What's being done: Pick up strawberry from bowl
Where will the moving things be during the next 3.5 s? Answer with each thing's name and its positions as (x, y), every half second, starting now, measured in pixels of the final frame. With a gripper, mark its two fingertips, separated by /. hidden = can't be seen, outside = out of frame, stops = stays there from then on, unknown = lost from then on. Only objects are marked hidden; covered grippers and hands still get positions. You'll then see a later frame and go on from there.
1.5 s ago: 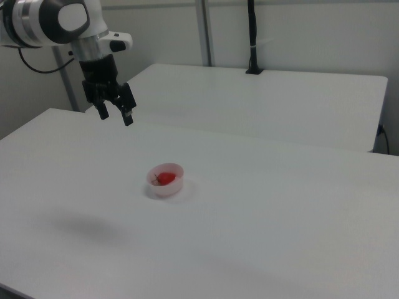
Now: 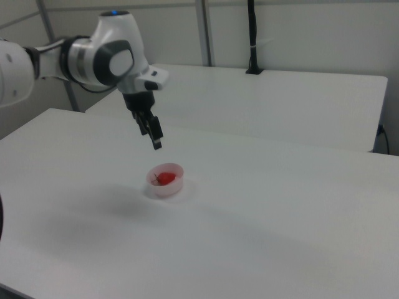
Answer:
red strawberry: (165, 179) (165, 179) (165, 179) (167, 176) (177, 177) (198, 186) (219, 197) (239, 213)
gripper: (158, 147)/(146, 135) (175, 173)/(169, 159) (169, 183)/(165, 170) (170, 186)/(168, 179) (172, 174)/(168, 167) (194, 182)/(187, 177) (230, 202)/(220, 196) (235, 180)/(213, 171)

